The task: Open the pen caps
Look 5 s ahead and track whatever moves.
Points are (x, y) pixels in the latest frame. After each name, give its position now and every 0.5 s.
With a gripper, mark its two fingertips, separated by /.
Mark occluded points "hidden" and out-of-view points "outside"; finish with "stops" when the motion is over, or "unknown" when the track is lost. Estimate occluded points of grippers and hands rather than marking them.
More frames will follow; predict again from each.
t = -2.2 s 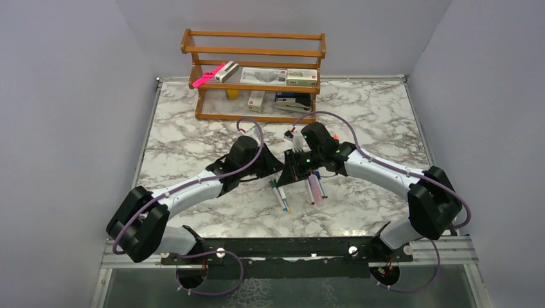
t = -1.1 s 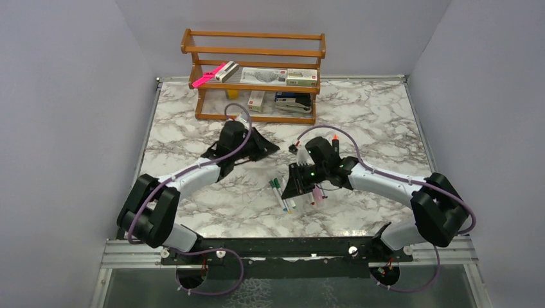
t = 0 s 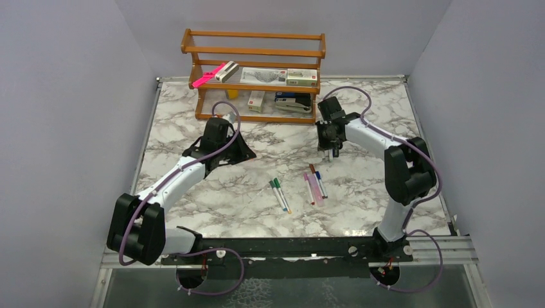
robot's left gripper: (253, 156)/(255, 155) (252, 159)/(253, 158) (252, 157)/(254, 156) (248, 154)/(250, 154) (243, 155)/(246, 155) (240, 155)/(248, 154) (240, 144)/(251, 142) (238, 152)/(257, 147) (239, 153)/(257, 149) (240, 153)/(258, 149) (241, 153)/(262, 148)
robot's right gripper: (320, 149)/(323, 149) (330, 149)/(334, 148) (330, 149)/(335, 148) (326, 143)/(334, 143) (314, 162)/(322, 162) (309, 171)/(318, 170) (297, 186)/(304, 183) (292, 200)/(300, 196) (286, 200)/(294, 196) (283, 198)/(289, 194) (290, 197)/(292, 196)

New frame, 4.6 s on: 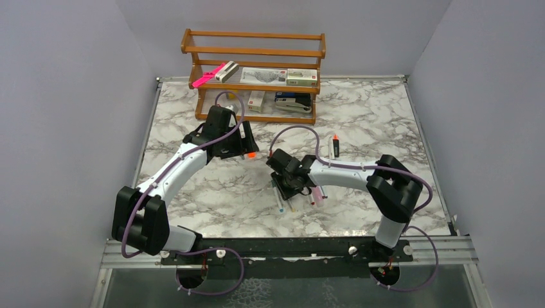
green-capped white pen with yellow end: (284, 195) (288, 193) (285, 182) (283, 177) (283, 177) (285, 178) (287, 181) (295, 180) (310, 170) (324, 159) (330, 155)
robot's left gripper: (240, 153)/(258, 149) (243, 153)/(264, 147) (270, 161)/(287, 153) (282, 162)/(296, 154) (290, 160)/(291, 160) (292, 161)/(293, 160) (287, 154)/(288, 153) (259, 134)/(260, 133) (251, 149)/(252, 148) (244, 152)/(246, 152) (241, 150)/(242, 150)
robot's right gripper: (284, 197)/(290, 194) (290, 197)/(293, 196) (285, 171)/(287, 170) (281, 174)/(283, 174) (281, 174)/(283, 174) (279, 175)/(284, 174) (280, 175)/(281, 175) (290, 182)/(291, 182) (318, 149)/(320, 149) (328, 153)/(333, 153) (326, 148)/(332, 148)

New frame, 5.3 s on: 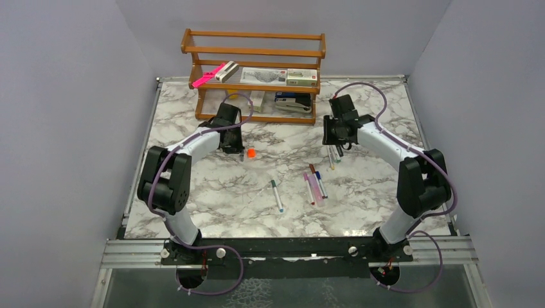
robot's left gripper: (240, 152)/(242, 152) (239, 155)/(242, 155) (237, 156)/(244, 155) (240, 144)/(250, 142) (238, 145)/(260, 140) (236, 160)/(257, 156) (234, 170)/(254, 169) (236, 180)/(255, 178) (241, 179)/(259, 175) (241, 174)/(258, 171) (238, 180)/(255, 176)
robot's right gripper: (324, 143)/(331, 142) (323, 143)/(329, 143) (321, 143)/(327, 143) (310, 162)/(317, 161) (300, 165)/(313, 161) (304, 176)/(315, 172) (302, 180)/(311, 179) (297, 174)/(304, 176) (298, 187)/(300, 187) (280, 187)/(292, 182) (279, 205)/(292, 200)

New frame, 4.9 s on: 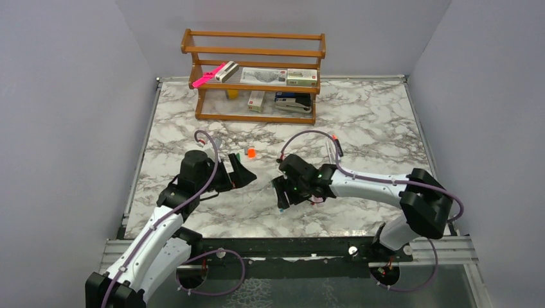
green-capped white pen with blue end: (278, 196) (278, 196) (281, 197) (276, 199) (272, 200) (272, 201) (272, 203) (279, 199) (293, 192) (311, 176) (327, 158)
robot's left gripper: (238, 180)/(256, 176) (238, 180)/(255, 177) (239, 182)/(256, 177) (253, 188)/(267, 181) (264, 183)/(273, 177) (270, 181)/(270, 181) (272, 184)/(273, 184) (274, 183)/(276, 182) (261, 148)/(262, 147) (253, 157)/(255, 156) (251, 161)/(253, 161)
robot's right gripper: (280, 204)/(293, 199) (277, 202)/(288, 197) (284, 202)/(286, 201) (276, 198)/(277, 198) (269, 202)/(271, 202) (269, 203)/(271, 202) (266, 204)/(273, 202) (270, 204)/(271, 204) (284, 215)/(286, 214) (310, 165)/(312, 164) (332, 154)/(334, 154)

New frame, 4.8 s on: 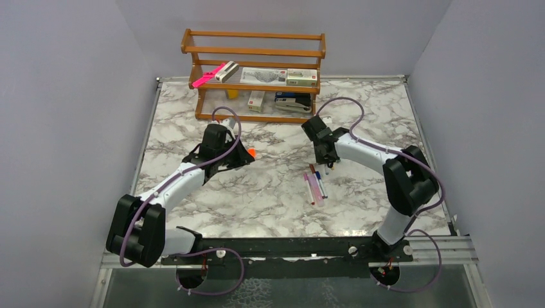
robot's left gripper: (251, 159)/(253, 159) (250, 164)/(252, 164) (249, 160)/(250, 160) (245, 159)/(249, 158) (243, 158)/(249, 157) (241, 156)/(257, 153) (242, 158)/(260, 154) (243, 161)/(260, 157) (244, 162)/(262, 158) (246, 163)/(263, 160) (247, 165)/(265, 162)
robot's right gripper: (325, 161)/(327, 160) (332, 155)/(335, 154) (333, 157)/(338, 157) (332, 159)/(338, 158) (326, 176)/(332, 176) (320, 180)/(326, 180) (319, 187)/(323, 186) (320, 186)/(322, 186) (320, 181)/(322, 181) (319, 188)/(323, 188) (319, 188)/(321, 187)

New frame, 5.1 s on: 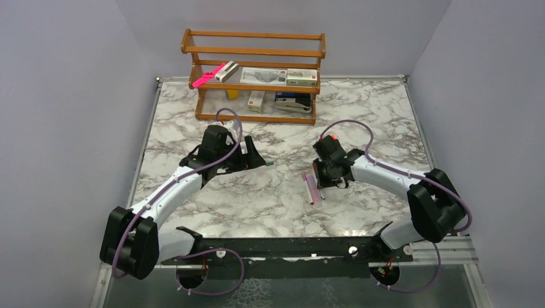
white pen with brown cap: (318, 181) (318, 181) (320, 181) (320, 181) (320, 182) (321, 182) (319, 176) (310, 160) (296, 168) (295, 172) (294, 173)
robot's left gripper: (247, 165)/(265, 162) (250, 167)/(267, 164) (253, 168)/(271, 165) (254, 168)/(272, 166) (254, 169)/(272, 167) (254, 169)/(272, 166) (255, 168)/(274, 165) (269, 162)/(285, 159) (282, 164)/(296, 160) (286, 165)/(300, 161) (289, 162)/(299, 159)
robot's right gripper: (319, 186)/(322, 186) (319, 188)/(322, 187) (318, 188)/(323, 187) (319, 188)/(322, 187) (320, 183)/(324, 182) (321, 186)/(325, 186) (322, 181)/(324, 180) (307, 164)/(308, 164) (297, 173)/(298, 173) (294, 176)/(295, 176) (293, 179)/(293, 179)

